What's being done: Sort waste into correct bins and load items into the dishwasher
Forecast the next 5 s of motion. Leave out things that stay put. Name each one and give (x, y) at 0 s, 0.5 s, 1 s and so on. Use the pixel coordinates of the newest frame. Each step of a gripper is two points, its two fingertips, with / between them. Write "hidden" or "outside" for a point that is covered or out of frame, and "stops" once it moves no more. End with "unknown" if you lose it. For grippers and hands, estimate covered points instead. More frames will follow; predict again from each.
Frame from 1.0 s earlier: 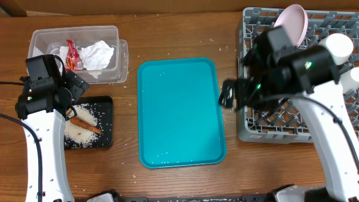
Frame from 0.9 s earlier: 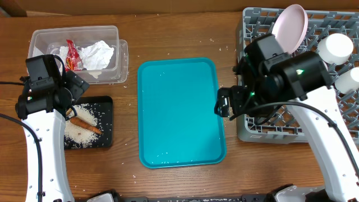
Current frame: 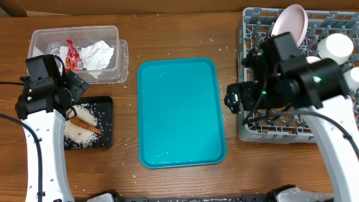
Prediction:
robot's left gripper: (57, 109)/(77, 85) (57, 109)/(77, 85) (57, 109)/(77, 85) (57, 109)/(77, 85) (57, 109)/(77, 85) (57, 109)/(77, 85) (57, 111)/(78, 87) (83, 102)/(109, 88) (96, 110)/(124, 105) (96, 119)/(125, 115) (94, 120)/(123, 117)
robot's right gripper: (225, 102)/(255, 97) (234, 97)/(261, 89) (239, 119)/(264, 106) (250, 117)/(278, 110) (262, 113)/(291, 112) stops

